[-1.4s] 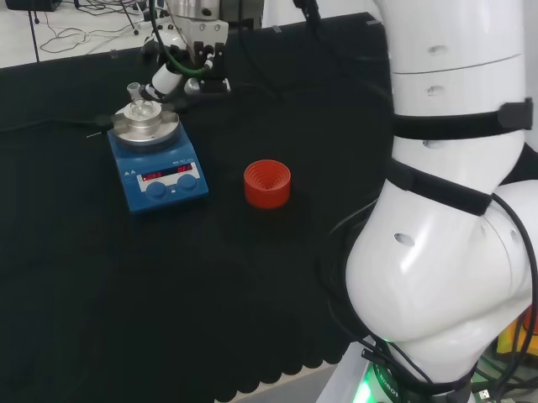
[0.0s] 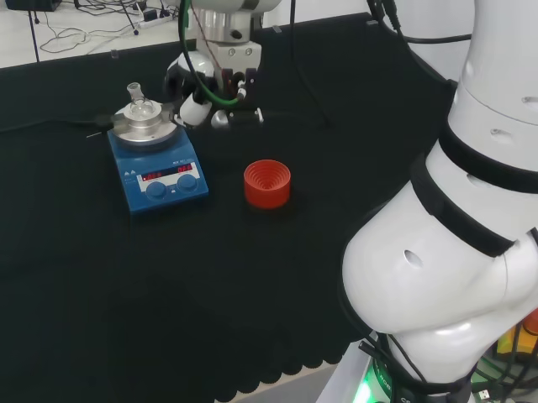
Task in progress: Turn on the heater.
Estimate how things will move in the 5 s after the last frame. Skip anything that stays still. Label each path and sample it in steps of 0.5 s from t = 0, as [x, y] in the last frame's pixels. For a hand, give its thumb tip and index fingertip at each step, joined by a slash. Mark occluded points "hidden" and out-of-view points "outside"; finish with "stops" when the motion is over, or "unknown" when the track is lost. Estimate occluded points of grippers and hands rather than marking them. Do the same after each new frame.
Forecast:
white and black robot hand: [177, 120]/[168, 94] [180, 143]/[166, 118] [182, 167]/[163, 142] [184, 190]/[161, 166] [182, 194]/[158, 172] [180, 199]/[155, 179] [179, 201]/[154, 183] [181, 201]/[156, 183] stops

